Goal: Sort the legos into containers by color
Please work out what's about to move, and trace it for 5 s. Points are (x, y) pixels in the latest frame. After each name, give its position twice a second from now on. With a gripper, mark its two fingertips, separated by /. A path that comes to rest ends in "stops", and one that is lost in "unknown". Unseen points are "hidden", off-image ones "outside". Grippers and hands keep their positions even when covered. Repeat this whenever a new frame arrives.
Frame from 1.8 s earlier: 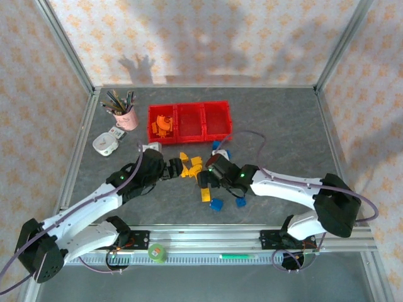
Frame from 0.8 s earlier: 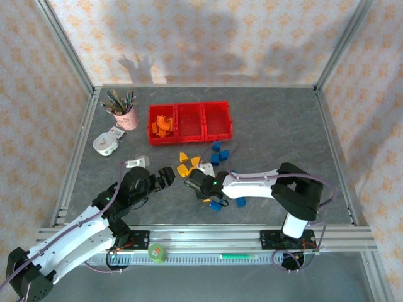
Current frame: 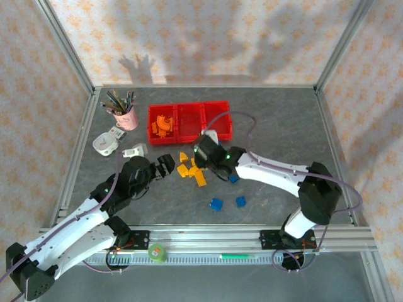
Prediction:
long yellow rectangular brick: (200, 179) (200, 179) (200, 179) (200, 179) (200, 179) hidden hidden hidden hidden hidden (192, 130)
robot's left gripper: (151, 166)/(170, 158) (147, 155)/(166, 145) (147, 154)/(166, 145) (148, 156)/(167, 147) (149, 165)/(168, 158) (148, 167)/(167, 161) (148, 168)/(167, 161) (148, 169)/(166, 162) (146, 159)/(165, 151) (147, 152)/(166, 144) (149, 149)/(168, 141)
robot's right gripper: (199, 157)/(205, 156) (191, 120)/(197, 120) (184, 116)/(194, 115) (182, 124)/(195, 122) (194, 168)/(209, 164) (193, 178)/(207, 174) (198, 179)/(207, 176) (199, 176)/(205, 174) (193, 141)/(200, 140) (187, 122)/(194, 121) (184, 120)/(195, 119)

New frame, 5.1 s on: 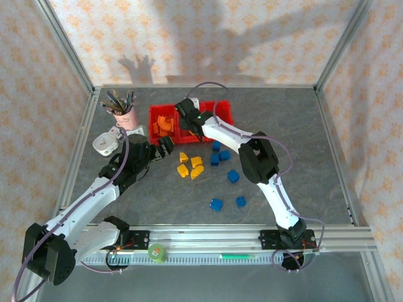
yellow curved brick: (197, 172) (197, 172) (197, 172) (197, 172) hidden hidden hidden hidden hidden hidden (184, 125)
robot's left gripper: (149, 148)/(168, 141) (147, 150)/(165, 143) (146, 165)/(164, 158) (148, 168)/(166, 161) (148, 168)/(166, 162) (149, 168)/(167, 161) (150, 168)/(168, 161) (150, 159)/(168, 152) (150, 149)/(169, 141) stops
robot's right gripper: (184, 122)/(195, 121) (183, 136)/(197, 135) (194, 164)/(211, 166) (193, 166)/(208, 169) (194, 169)/(205, 172) (197, 170)/(204, 171) (200, 167)/(203, 167) (197, 145)/(200, 146) (184, 123)/(187, 123) (180, 116)/(187, 116) (191, 136)/(202, 136)

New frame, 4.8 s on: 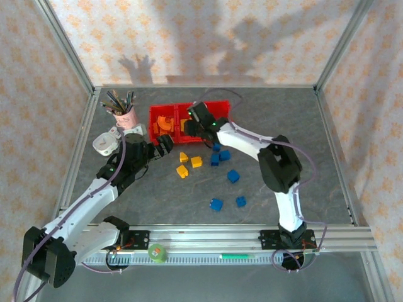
yellow square brick: (196, 162) hidden hidden hidden hidden hidden hidden hidden (186, 120) stops
robot's left gripper: (150, 147)/(168, 138) (155, 155)/(174, 149) (155, 163)/(173, 156) (154, 162)/(173, 155) (154, 162)/(173, 154) (147, 150)/(166, 141) (147, 146)/(166, 137) (149, 145)/(167, 136) (148, 147)/(166, 138) (145, 160)/(163, 152) (144, 162)/(161, 153)
robot's right gripper: (187, 128)/(196, 128) (192, 155)/(205, 154) (191, 162)/(206, 160) (192, 162)/(203, 160) (194, 154)/(202, 153) (185, 120)/(193, 120) (186, 118)/(193, 117) (185, 118)/(196, 117) (187, 135)/(201, 134) (179, 156)/(194, 154) (178, 155)/(188, 154)

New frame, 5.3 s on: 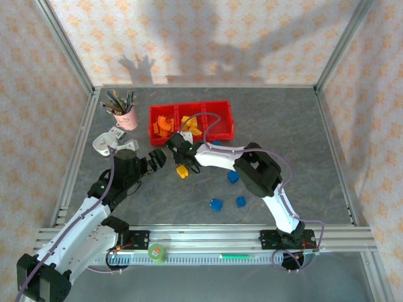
robot's left gripper: (144, 162)/(161, 153) (144, 162)/(162, 153) (149, 154)/(167, 145) (153, 148)/(170, 139) (151, 146)/(168, 137) (140, 158)/(159, 149) (138, 167)/(155, 157) (138, 169)/(155, 158) (141, 167)/(158, 157) (147, 155)/(164, 145) (150, 151)/(167, 142)
robot's right gripper: (181, 156)/(187, 155) (180, 145)/(186, 144) (190, 116)/(197, 117) (190, 115)/(199, 115) (188, 115)/(201, 114) (180, 161)/(196, 156) (175, 173)/(189, 168) (178, 170)/(185, 167) (180, 156)/(186, 154) (186, 117)/(193, 117) (184, 110)/(194, 110)

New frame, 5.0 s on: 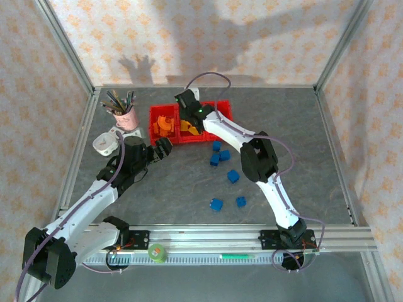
blue square brick: (215, 159) (215, 159) (215, 159) hidden hidden hidden hidden hidden hidden (215, 123) (215, 123)
robot's left gripper: (150, 151)/(167, 142) (151, 149)/(168, 140) (155, 157)/(172, 149) (160, 165)/(177, 157) (160, 163)/(176, 154) (159, 163)/(176, 154) (160, 163)/(176, 154) (164, 154)/(181, 146) (169, 147)/(187, 139) (170, 146)/(188, 139) (169, 156)/(186, 149)
robot's right gripper: (185, 110)/(194, 110) (195, 116)/(208, 115) (212, 142)/(227, 143) (208, 160)/(225, 159) (209, 162)/(222, 162) (209, 156)/(218, 158) (211, 157)/(217, 157) (214, 125)/(220, 126) (212, 115)/(219, 115) (214, 117)/(224, 117) (212, 141)/(225, 141)

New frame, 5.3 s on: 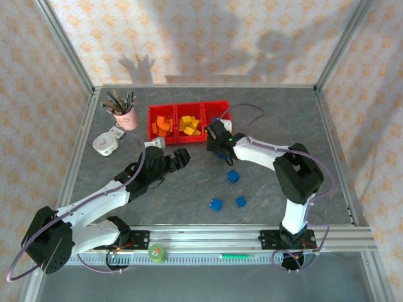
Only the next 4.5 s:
robot's left gripper: (170, 160)/(187, 153) (169, 159)/(186, 152) (169, 159)/(186, 152) (170, 148)/(188, 141) (169, 142)/(188, 134) (170, 141)/(188, 133) (169, 139)/(188, 132) (172, 157)/(190, 151) stops
robot's right gripper: (212, 143)/(226, 143) (213, 143)/(222, 144) (214, 141)/(220, 141) (216, 114)/(222, 115) (212, 110)/(219, 110) (211, 111)/(221, 111) (219, 116)/(231, 118) (220, 150)/(235, 151) (218, 149)/(232, 151) (220, 149)/(229, 150)

